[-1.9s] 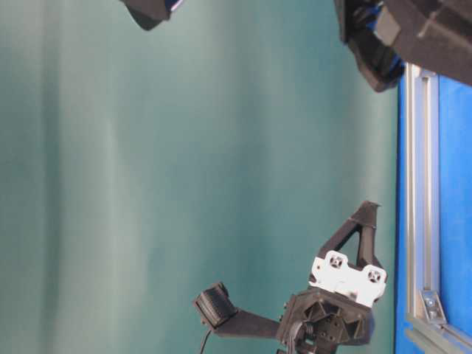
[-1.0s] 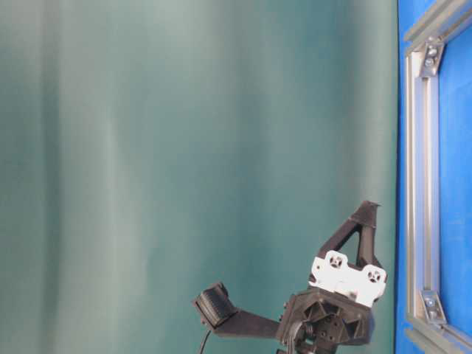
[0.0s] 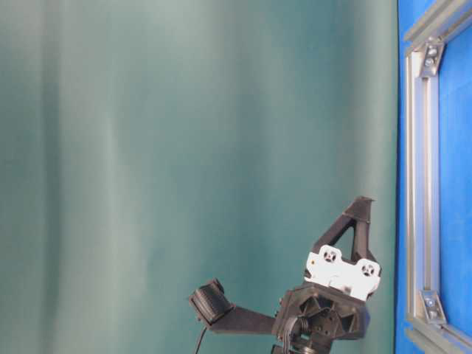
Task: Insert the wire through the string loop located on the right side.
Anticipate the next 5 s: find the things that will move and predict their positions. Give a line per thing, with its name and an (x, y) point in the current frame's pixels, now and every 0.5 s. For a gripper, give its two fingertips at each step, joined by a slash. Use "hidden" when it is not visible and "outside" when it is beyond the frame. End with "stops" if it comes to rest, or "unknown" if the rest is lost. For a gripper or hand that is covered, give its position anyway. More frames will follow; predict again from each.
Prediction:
left gripper: (365, 197)/(369, 200) (365, 197)/(369, 200) (365, 197)/(369, 200) (365, 197)/(369, 200) (365, 197)/(369, 200) (365, 197)/(369, 200) (365, 197)/(369, 200) (365, 197)/(369, 200) (365, 197)/(369, 200) (367, 195)/(372, 198) (428, 184)/(434, 189)

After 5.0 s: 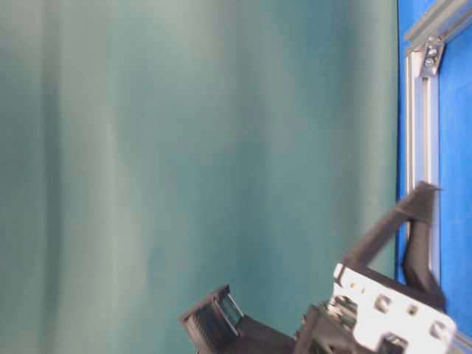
left gripper: (428, 184)/(434, 189) (451, 176)/(456, 180) (448, 90)/(453, 94) (442, 19)/(448, 23) outside outside outside outside outside outside outside

